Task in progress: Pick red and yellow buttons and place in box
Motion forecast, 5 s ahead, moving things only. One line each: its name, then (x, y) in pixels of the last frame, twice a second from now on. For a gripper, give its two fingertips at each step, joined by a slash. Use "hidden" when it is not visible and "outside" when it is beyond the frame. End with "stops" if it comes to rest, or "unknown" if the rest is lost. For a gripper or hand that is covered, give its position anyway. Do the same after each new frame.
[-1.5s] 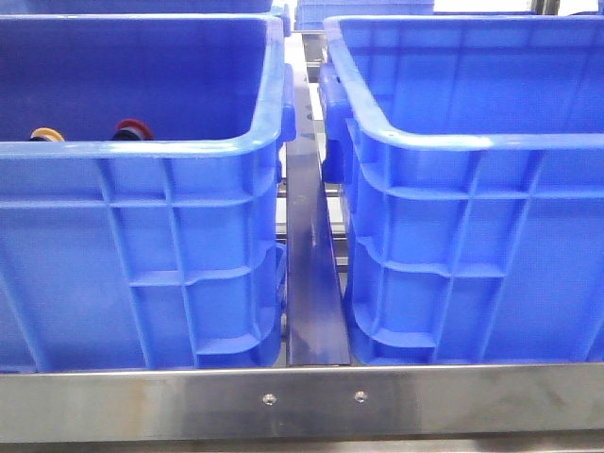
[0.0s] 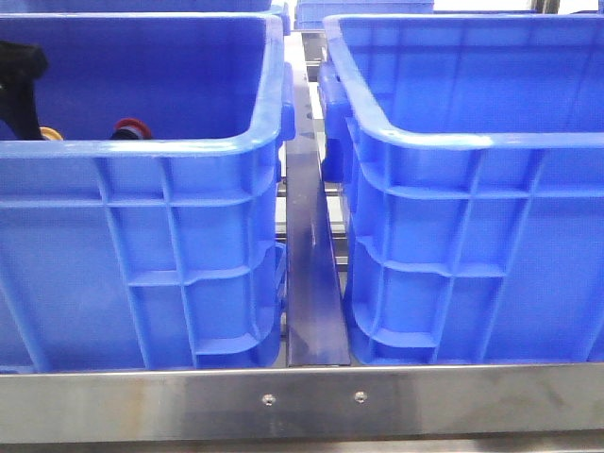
yellow push button: (42, 146) (28, 105) (14, 63) (24, 30) (130, 26) (236, 23) (259, 24) (260, 22) (260, 21) (260, 20) hidden
left gripper: (38, 156)/(28, 143) (27, 119)/(19, 101) (16, 82)/(9, 58) (27, 52)/(24, 23) (125, 46)/(138, 18) (222, 41)/(253, 14) (243, 41)/(279, 14) (243, 39)/(279, 13) (243, 38)/(279, 12) (242, 38)/(285, 10) (234, 42)/(307, 7)

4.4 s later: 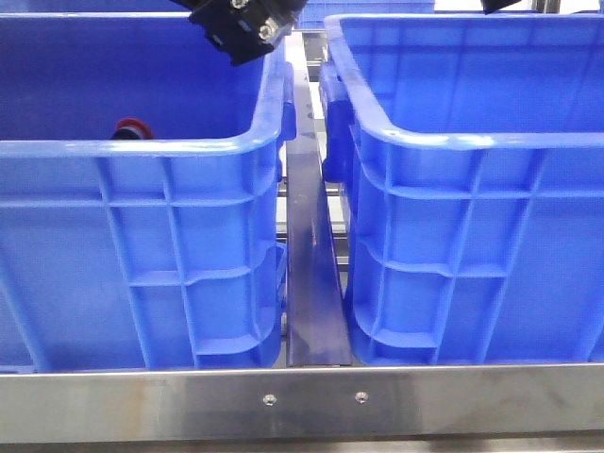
yellow push button: (260, 20) hidden hidden (516, 105) (497, 116) (485, 130) (487, 133) stops
left gripper: (243, 37)/(279, 10) (234, 42)/(307, 7) (234, 43)/(306, 8) (233, 44)/(305, 9) (234, 44)/(306, 8) (234, 44)/(306, 8) (234, 44)/(306, 8) (235, 44)/(307, 8) outside outside outside
right gripper: outside outside outside (497, 79)/(530, 76) (479, 93)/(513, 89) (465, 110)/(502, 105) (462, 112)/(508, 106) (460, 114)/(512, 107) outside outside outside

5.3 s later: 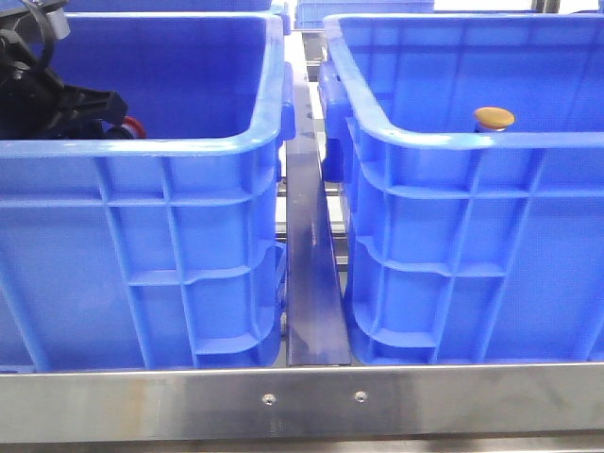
red push button: (123, 138) (156, 58) hidden hidden hidden hidden (591, 118) (584, 126) (585, 131) stops
left gripper: (115, 151)/(98, 135) (144, 84)/(139, 53) outside outside outside outside outside outside outside outside outside
right gripper: outside outside outside outside outside outside (576, 97)/(602, 94) (566, 109)/(599, 105) (557, 112)/(600, 108) (559, 96)/(598, 89) outside

